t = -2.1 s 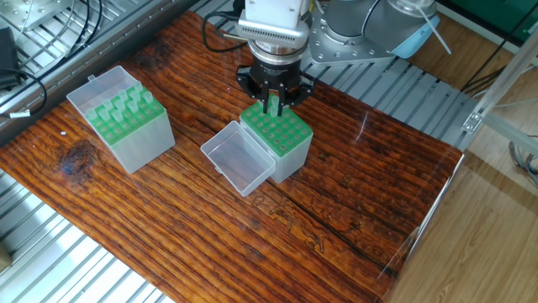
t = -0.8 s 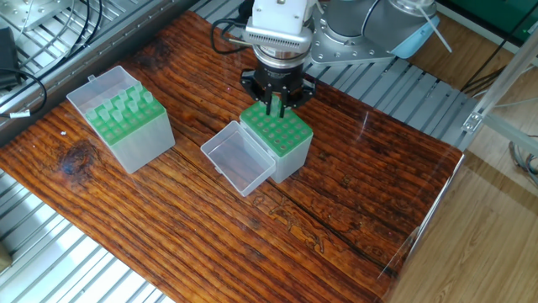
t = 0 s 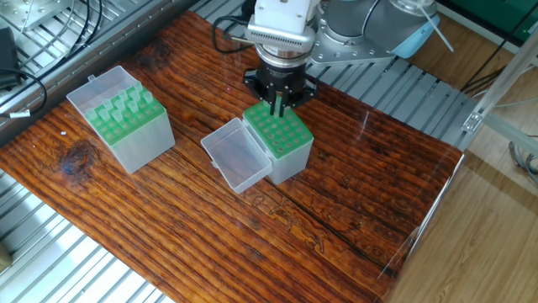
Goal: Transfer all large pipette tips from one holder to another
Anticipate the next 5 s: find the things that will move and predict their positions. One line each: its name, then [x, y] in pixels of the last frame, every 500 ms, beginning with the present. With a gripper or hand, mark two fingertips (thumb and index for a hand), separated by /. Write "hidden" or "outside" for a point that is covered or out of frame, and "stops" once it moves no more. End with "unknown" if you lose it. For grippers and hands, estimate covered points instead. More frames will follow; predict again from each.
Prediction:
large clear pipette tip: [275, 131] [278, 125] [283, 114] [288, 103] [289, 99] [289, 99] [289, 89] [289, 83] [291, 79] [298, 72] [303, 66]
green-topped holder with few tips: [264, 146] [265, 146] [267, 142] [269, 139] [270, 138] [270, 138] [271, 136] [272, 133] [278, 132] [294, 128] [302, 123]
gripper: [282, 112]/[275, 111] [285, 108]/[278, 107] [291, 98]/[284, 97] [294, 88]/[287, 86] [299, 76]/[291, 74] [295, 71]/[289, 69] [292, 77]/[286, 75] [294, 76]/[287, 75] [296, 71]/[290, 70] [305, 59]/[298, 58] [310, 53]/[304, 52]

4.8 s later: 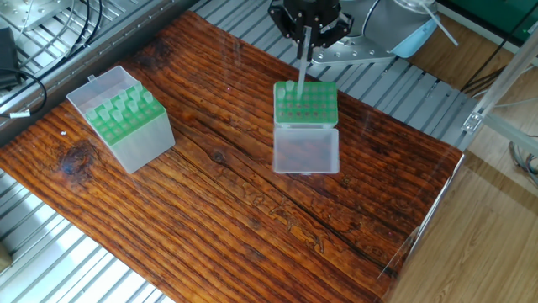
large clear pipette tip: [303, 67] [304, 62] [305, 55] [304, 54] [303, 53] [301, 52] [300, 48] [297, 33] [250, 50] [239, 60] [230, 60]
green-topped holder with few tips: [306, 125] [299, 120] [302, 111] stops
gripper: [309, 55]/[303, 54] [311, 47]/[305, 46] [310, 41]/[304, 39] [309, 40]/[303, 38] [309, 39]/[303, 37] [305, 41]/[300, 39] [305, 38]/[300, 37] [304, 22]/[299, 21] [255, 41]/[250, 40] [243, 51]/[238, 50] [239, 51]/[236, 50]

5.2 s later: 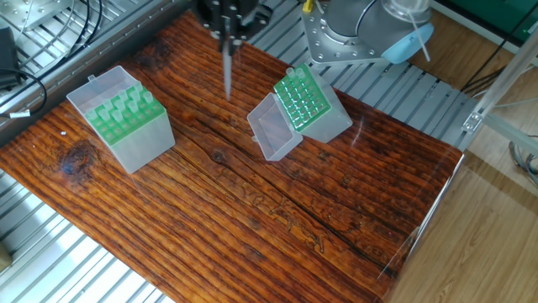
large clear pipette tip: [227, 61] [212, 66] [193, 72] [156, 73] [114, 77] [102, 81] [93, 80] [79, 86] [75, 92] [77, 98] [81, 104]
gripper: [230, 49]/[227, 48] [198, 48]/[194, 47] [192, 52]/[190, 52] [160, 54]/[158, 53] [115, 56]/[113, 56] [99, 61]/[95, 60] [84, 60]/[81, 59] [69, 66]/[65, 65] [68, 70]/[65, 69] [67, 79]/[64, 79] [76, 85]/[73, 84]

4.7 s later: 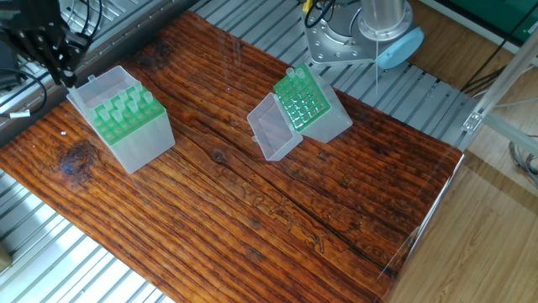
large clear pipette tip: [78, 101] [83, 105] [85, 106] [86, 105] [87, 104] [84, 100] [88, 101] [88, 93] [85, 88] [85, 91] [95, 87]
green-topped holder with many tips: [125, 120] [124, 118] [121, 116] [117, 113] stops
human hand: outside outside outside outside outside outside outside outside [49, 298]/[32, 278] [92, 184]/[61, 173] [114, 174]/[76, 160]
gripper: [71, 82]/[68, 82] [77, 85]/[74, 84] [81, 85]/[78, 84] [83, 86]/[80, 85] [79, 84]/[76, 83] [77, 80]/[74, 79] [83, 80]/[79, 80] [82, 71]/[79, 70] [77, 66]/[73, 65] [77, 70]/[73, 69] [87, 66]/[83, 66]

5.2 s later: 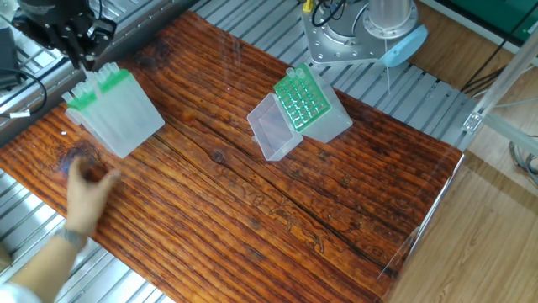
large clear pipette tip: [97, 87] [106, 95] [116, 103] [118, 100] [117, 90] [108, 82] [82, 86] [64, 93] [68, 91] [73, 88] [74, 90]
human hand: [118, 173]/[79, 157] [123, 169]/[84, 147] [128, 166]/[89, 137] [107, 205]/[79, 171] [84, 256]/[65, 224] outside outside outside outside outside outside
gripper: [89, 65]/[86, 65] [102, 71]/[101, 71] [110, 82]/[110, 82] [113, 80]/[112, 80] [114, 73]/[113, 73] [107, 63]/[107, 63] [75, 60]/[74, 60] [54, 72]/[53, 72] [61, 70]/[61, 69] stops

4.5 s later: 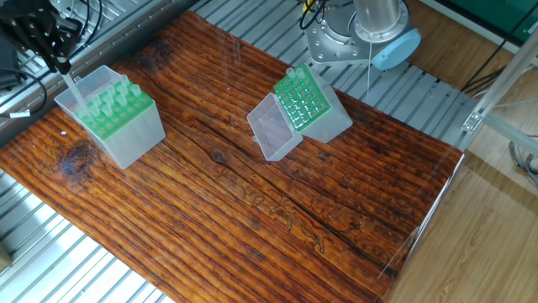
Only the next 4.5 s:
large clear pipette tip: [73, 88] [74, 90] [75, 91] [84, 106] [96, 124] [103, 136] stops
human hand: outside outside outside outside outside outside outside outside [182, 252]/[186, 229] [230, 219]/[239, 198]
gripper: [65, 70]/[64, 69] [63, 72]/[63, 72] [66, 73]/[64, 72] [72, 74]/[61, 73] [76, 77]/[56, 75] [79, 81]/[60, 79] [112, 87]/[98, 84] [150, 85]/[139, 81] [159, 73]/[146, 70] [151, 59]/[138, 56]

